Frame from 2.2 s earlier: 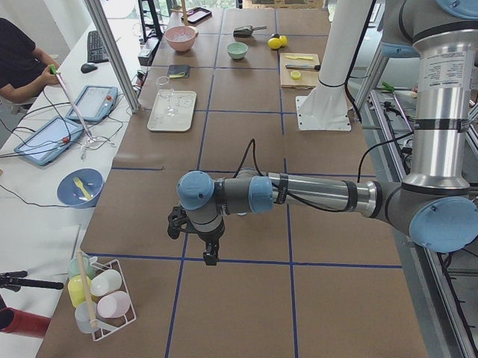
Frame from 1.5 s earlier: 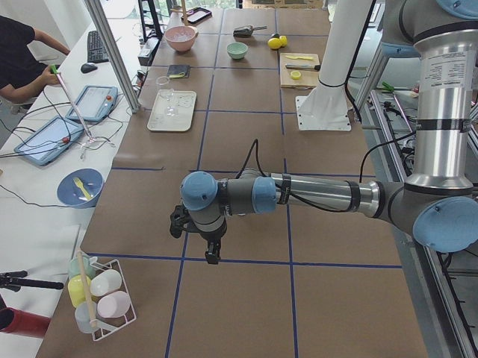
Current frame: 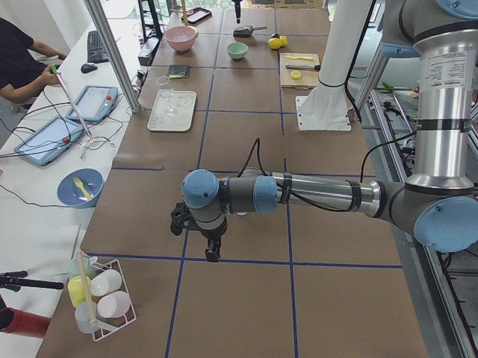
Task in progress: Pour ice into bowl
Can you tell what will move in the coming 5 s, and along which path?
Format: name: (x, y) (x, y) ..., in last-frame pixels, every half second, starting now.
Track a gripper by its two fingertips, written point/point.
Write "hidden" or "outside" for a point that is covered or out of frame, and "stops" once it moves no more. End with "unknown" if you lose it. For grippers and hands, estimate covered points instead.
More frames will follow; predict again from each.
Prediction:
green bowl: (238, 51) (238, 51) (238, 51) (237, 57) (236, 64) (235, 72) (236, 84) (237, 97) (239, 110) (238, 117) (238, 119)
robot's left gripper: (217, 256)/(222, 229) (213, 254)/(219, 227) (213, 254)/(218, 227) (213, 253)/(219, 226) (213, 252)/(219, 225) (211, 249)/(217, 222) (208, 246)/(215, 220) (205, 245)/(214, 219) (203, 242)/(212, 216) stops
robot's right gripper: (239, 25)/(238, 19) (238, 44)/(238, 38) (238, 52)/(239, 47) (238, 52)/(239, 51) (236, 50)/(236, 50) (238, 65)/(238, 65) (241, 89)/(241, 88) (243, 108)/(244, 108) (245, 113)/(245, 112) (244, 114)/(245, 114) (243, 116)/(244, 115)

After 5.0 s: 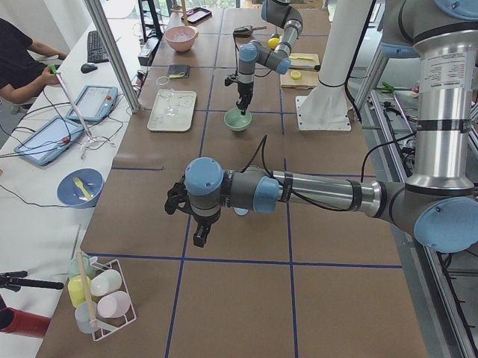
robot's left gripper: (203, 241)/(213, 215) (204, 240)/(213, 215) (204, 233)/(213, 209) (214, 198)/(222, 177) (230, 196)/(236, 176) (242, 189)/(243, 169) (248, 194)/(246, 174) (256, 199)/(253, 180) (252, 208)/(250, 190) (249, 211)/(247, 193) (248, 211)/(247, 193)
robot's right gripper: (243, 116)/(244, 115) (240, 117)/(246, 112) (233, 96)/(242, 91) (231, 75)/(240, 72) (228, 66)/(236, 63) stops

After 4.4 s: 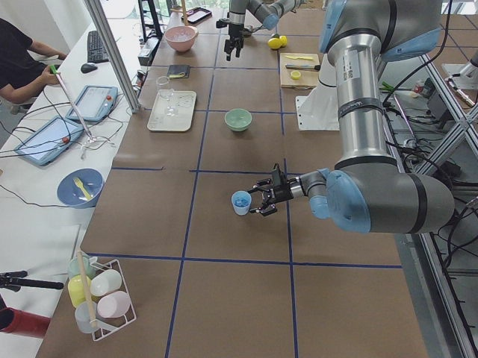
light blue cup: (241, 203) (241, 203) (241, 203) (240, 204) (238, 205) (236, 205) (234, 197) (230, 180) (230, 160) (235, 136) (240, 116)
robot's left gripper: (249, 211)/(248, 193) (248, 211)/(247, 193) (247, 215)/(246, 197) (243, 218)/(240, 200) (239, 217)/(236, 199) (233, 219)/(230, 201) (230, 216)/(228, 202) (223, 196)/(224, 184) (220, 165)/(223, 154) (221, 135)/(225, 128) (233, 117)/(237, 117)

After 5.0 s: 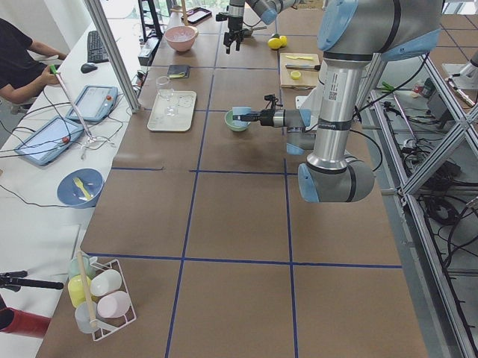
light blue cup: (240, 116) (239, 113) (238, 109) (238, 110) (238, 112) (238, 112) (238, 111) (239, 128) (240, 147) (240, 166) (240, 184)
robot's left gripper: (233, 118)/(237, 117) (233, 104)/(236, 110) (231, 105)/(233, 115) (231, 106)/(233, 119) (231, 107)/(232, 120) (230, 106)/(232, 118) (230, 111)/(234, 115) (231, 123)/(234, 117) (232, 148)/(235, 139) (234, 178)/(238, 168) (234, 198)/(237, 186)

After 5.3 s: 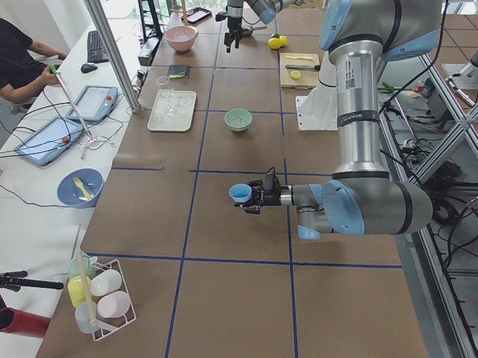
robot's left gripper: (234, 204)/(236, 191) (234, 208)/(236, 195) (234, 207)/(236, 195) (236, 208)/(238, 196) (237, 208)/(239, 195) (238, 209)/(240, 195) (240, 211)/(243, 193) (242, 210)/(247, 193) (248, 213)/(254, 197) (257, 217)/(266, 202) (255, 227)/(266, 212)

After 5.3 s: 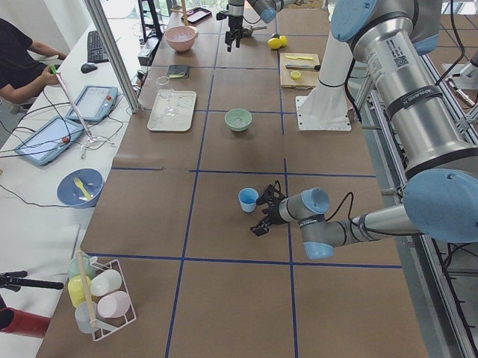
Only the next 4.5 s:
green bowl: (238, 119) (238, 119) (238, 119) (238, 119) (238, 119) (238, 119) (238, 119) (237, 111) (234, 97) (232, 84)
robot's left gripper: (251, 229)/(262, 213) (230, 232)/(242, 215) (210, 222)/(221, 203) (206, 210)/(213, 188) (207, 211)/(214, 188) (210, 213)/(216, 190) (211, 213)/(217, 190) (211, 213)/(218, 190) (211, 214)/(217, 190) (213, 224)/(221, 201)
robot's right gripper: (230, 54)/(237, 50) (229, 52)/(236, 48) (236, 66)/(243, 62) (241, 91)/(248, 86) (241, 106)/(249, 100) (239, 115)/(246, 108) (239, 118)/(245, 111) (241, 118)/(243, 115) (240, 112)/(240, 112) (235, 86)/(235, 86)

